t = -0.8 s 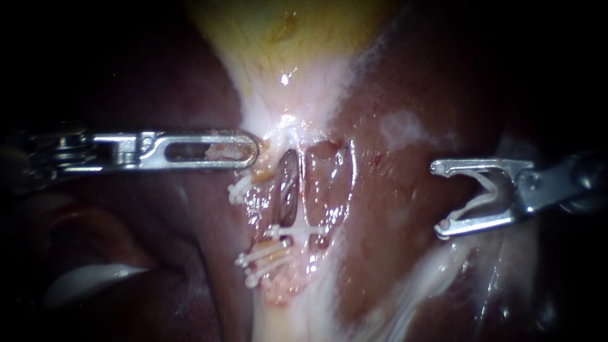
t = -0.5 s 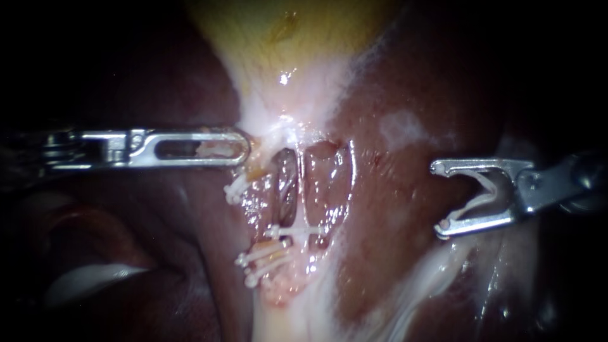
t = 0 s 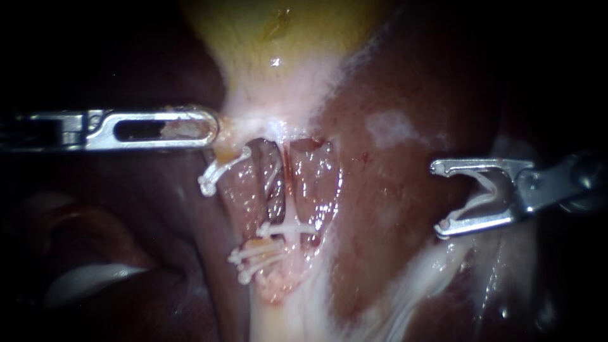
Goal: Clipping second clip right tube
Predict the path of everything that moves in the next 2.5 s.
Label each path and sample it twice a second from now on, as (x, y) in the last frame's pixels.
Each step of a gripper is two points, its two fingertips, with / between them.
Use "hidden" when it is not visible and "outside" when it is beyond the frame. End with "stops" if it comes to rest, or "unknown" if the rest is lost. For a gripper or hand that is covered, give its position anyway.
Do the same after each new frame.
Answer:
white surgical clip: (469, 199) (432, 193) (374, 197) (333, 199) (305, 211) (288, 222)
right gripper: (432, 166)/(438, 233) (399, 163)/(397, 225) (346, 172)/(339, 226) (310, 178)/(298, 225) (282, 190)/(273, 237) (260, 206)/(259, 249)

